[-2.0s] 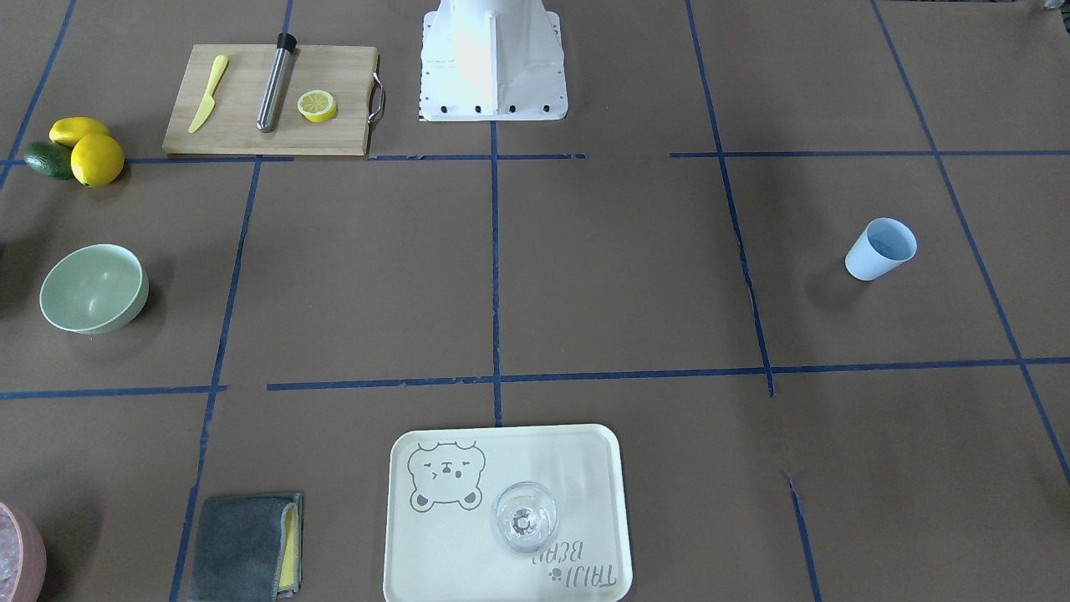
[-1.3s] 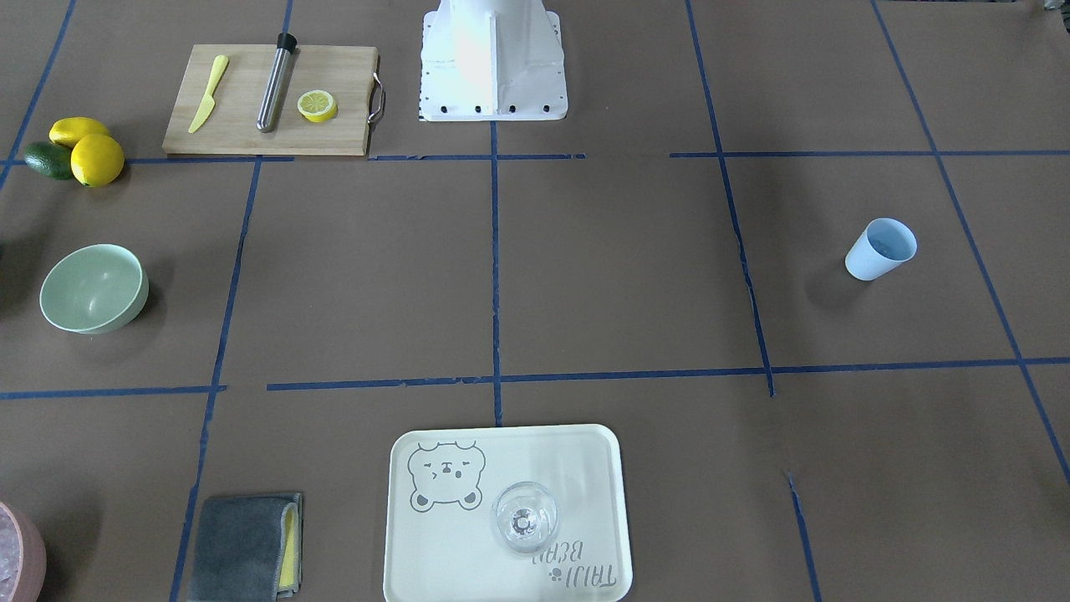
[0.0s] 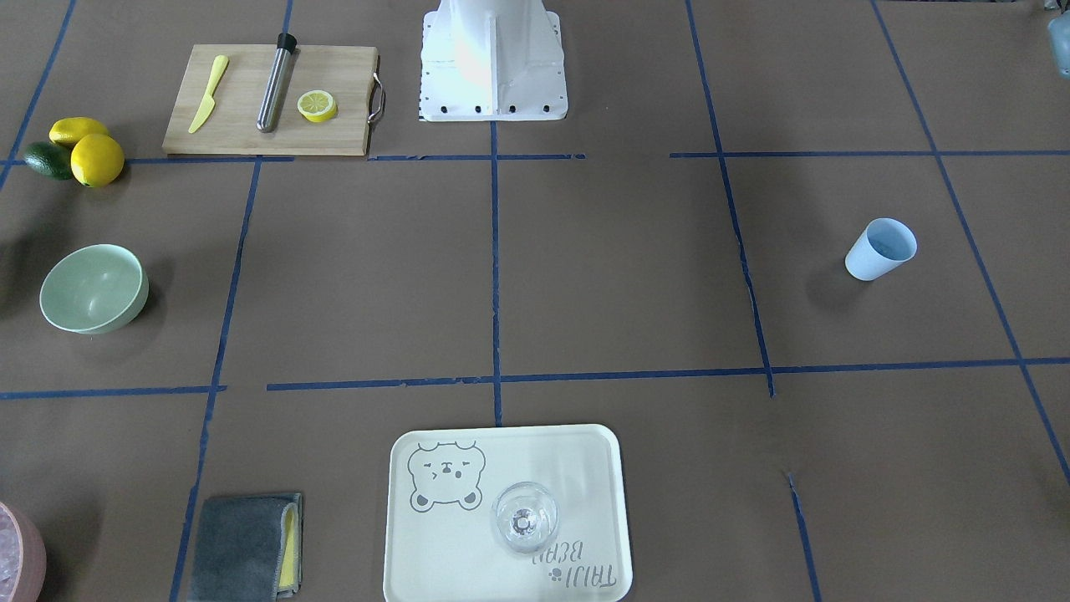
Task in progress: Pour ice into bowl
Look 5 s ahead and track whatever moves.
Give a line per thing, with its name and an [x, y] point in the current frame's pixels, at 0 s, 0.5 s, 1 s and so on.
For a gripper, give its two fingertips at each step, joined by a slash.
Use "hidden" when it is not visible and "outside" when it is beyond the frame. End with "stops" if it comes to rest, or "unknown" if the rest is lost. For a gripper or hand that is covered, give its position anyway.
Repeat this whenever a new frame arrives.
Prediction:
green bowl: [94, 289] [94, 289] [94, 289] [83, 276] [84, 257] [103, 239] [219, 238] [335, 238] [439, 226] [503, 215] [520, 218]
robot's left gripper: outside outside outside outside outside outside/[1050, 217] [1040, 211]/[973, 202] [952, 203]/[898, 195] [913, 208]/[862, 205] [898, 235]/[845, 237] [910, 245]/[856, 250]
robot's right gripper: outside [57, 279]/[0, 288] [96, 274]/[40, 282] [81, 268]/[50, 272] [65, 262]/[60, 262] [68, 251]/[66, 251] [139, 265]/[136, 266] [281, 251]/[278, 251] [423, 223]/[420, 223] [464, 213]/[461, 213] [481, 220]/[477, 219]

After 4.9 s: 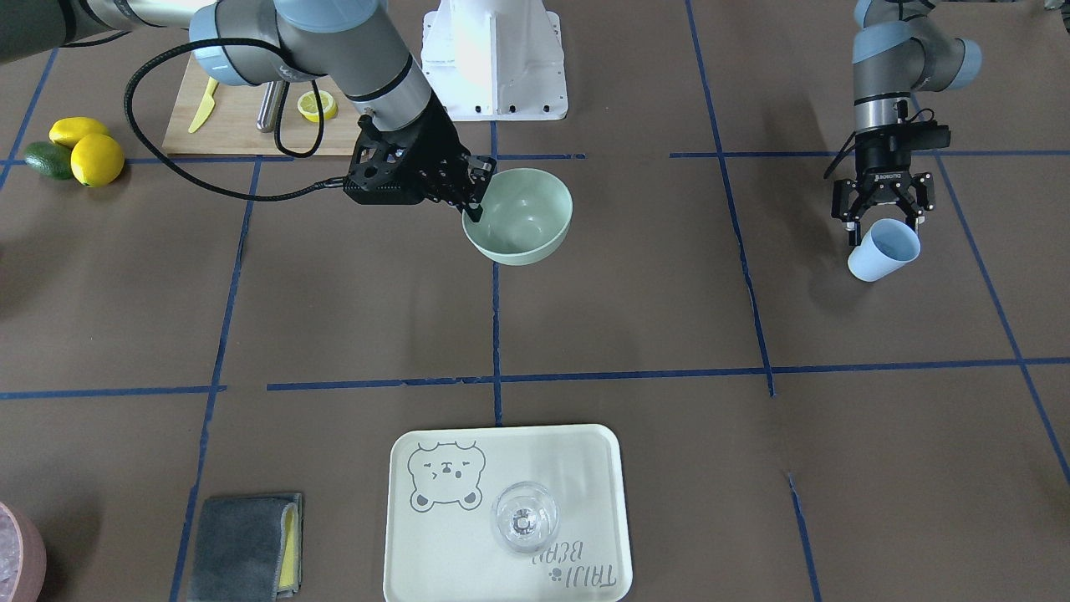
green bowl: [518, 217] [523, 218] [527, 219] [531, 220] [552, 228] [573, 236] [596, 248] [616, 279] stops
light blue cup: [883, 249] [881, 250] [879, 252] [877, 254] [881, 253] [886, 251] [891, 250] [881, 249] [824, 258] [786, 246] [748, 234]
clear ice cubes: hidden hidden hidden hidden hidden [886, 256] [889, 256] [880, 256] [824, 266] hidden hidden
robot's left gripper: [909, 242]/[856, 246] [895, 253]/[842, 258] [887, 262]/[835, 267] [899, 270]/[846, 276] [899, 276]/[851, 282] [905, 275]/[858, 277] [917, 274]/[865, 275] [910, 273]/[857, 273] [849, 284]/[797, 282] [779, 271]/[728, 275] [768, 248]/[726, 262]
robot's right gripper: [476, 217]/[473, 217] [484, 220]/[481, 220] [487, 220]/[484, 219] [488, 218]/[485, 218] [493, 215]/[490, 215] [522, 227]/[519, 227] [561, 252]/[558, 251] [590, 261]/[572, 260] [593, 261]/[534, 257] [490, 276]/[428, 278] [452, 278]/[390, 285]

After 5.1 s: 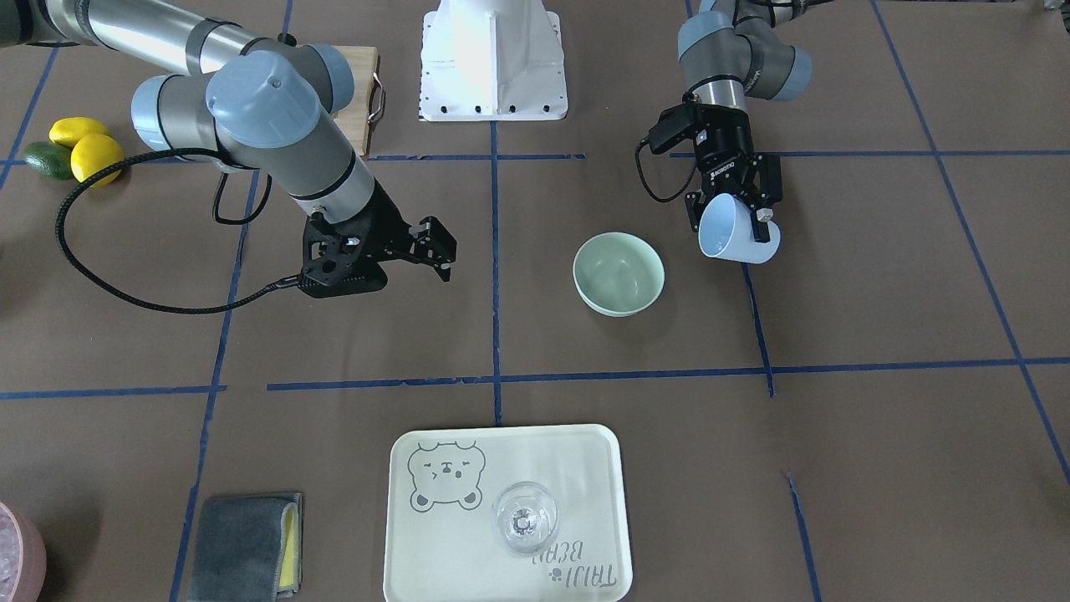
light blue cup: [737, 231] [718, 231] [710, 230] [705, 229] [702, 225] [701, 219] [730, 212] [782, 204] [842, 193] [885, 192] [907, 204]
robot's left gripper: [762, 244]/[724, 259] [736, 240]/[712, 256] [719, 243]/[712, 260] [705, 237]/[710, 255] [699, 239]/[707, 256] [700, 226]/[705, 245] [717, 222]/[720, 237] [788, 223]/[775, 230] [873, 218]/[836, 219] [911, 215]/[858, 212] [925, 224]/[872, 223]
robot's right gripper: [446, 277]/[384, 284] [432, 275]/[373, 284] [432, 275]/[373, 284] [434, 275]/[374, 284] [435, 275]/[376, 284] [441, 272]/[381, 281] [450, 267]/[391, 276] [459, 262]/[401, 272] [478, 255]/[419, 266] [496, 247]/[438, 257] [498, 245]/[441, 256]

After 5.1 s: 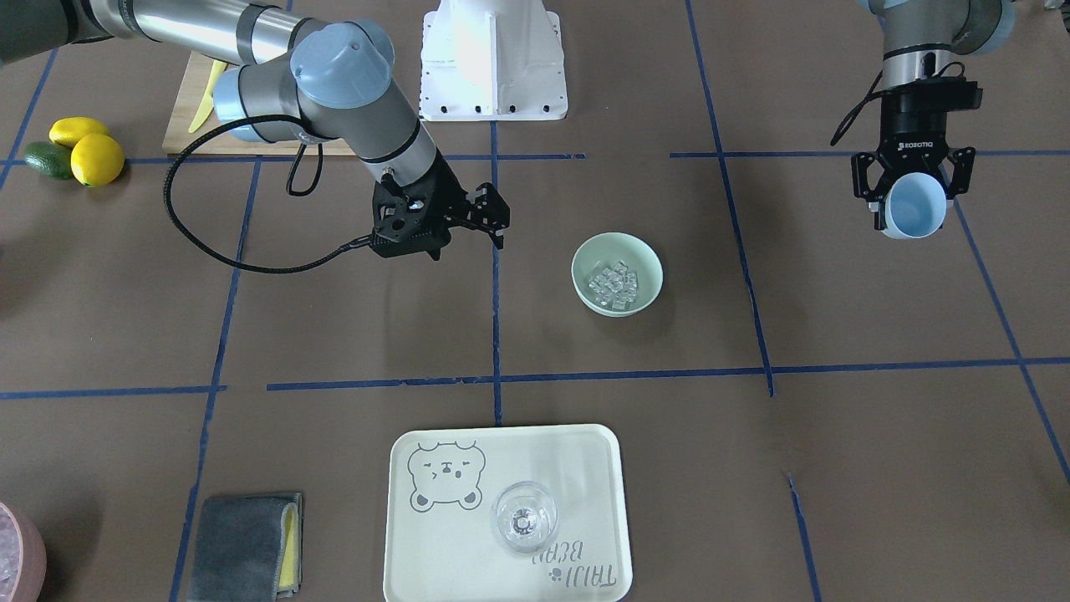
light blue cup: [913, 207] [913, 221] [902, 232] [889, 244] [879, 252] stops
robot's left gripper: [933, 229]/[881, 230] [929, 251]/[883, 254] [919, 267]/[879, 273] [899, 269]/[863, 275] [903, 265]/[854, 273] [910, 254]/[859, 260] [927, 233]/[870, 238] [980, 232]/[912, 239] [1014, 234]/[940, 239] [1029, 236]/[953, 242] [1023, 240]/[948, 242]
robot's right gripper: [498, 245]/[441, 256] [504, 241]/[446, 251] [513, 236]/[456, 245] [519, 231]/[462, 241] [526, 227]/[469, 236] [531, 224]/[475, 233] [557, 233]/[501, 241] [597, 255]/[540, 260] [600, 268]/[545, 270] [581, 276]/[560, 277] [581, 271]/[579, 272]

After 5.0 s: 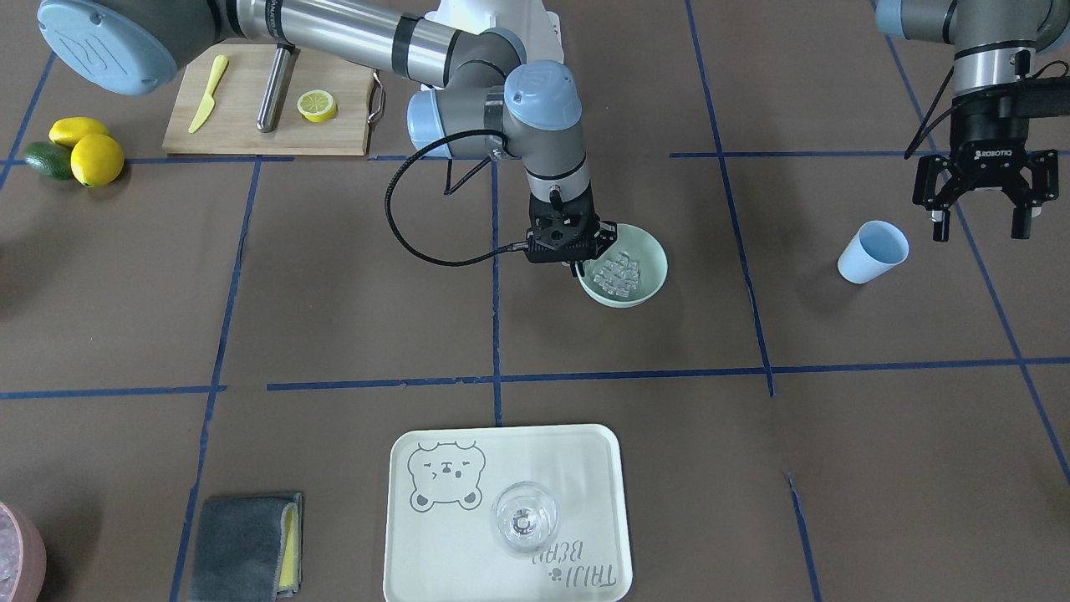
green bowl: [620, 266] [544, 252] [468, 238] [323, 242] [222, 253] [175, 261] [127, 270] [114, 273] stops
clear ice cubes: [615, 274] [545, 260] [475, 246] [340, 250] [244, 259] [196, 266] [149, 274] [135, 276] stops
robot's left gripper: [1023, 240]/[948, 242] [1063, 245]/[979, 249] outside/[1002, 240] outside outside outside outside outside outside outside outside
robot's right gripper: [581, 271]/[579, 272] [576, 250]/[573, 250] [454, 247]/[451, 248] [291, 254]/[288, 254] [140, 267]/[137, 267] [95, 272]/[93, 272] [42, 269]/[2, 274] outside outside outside outside

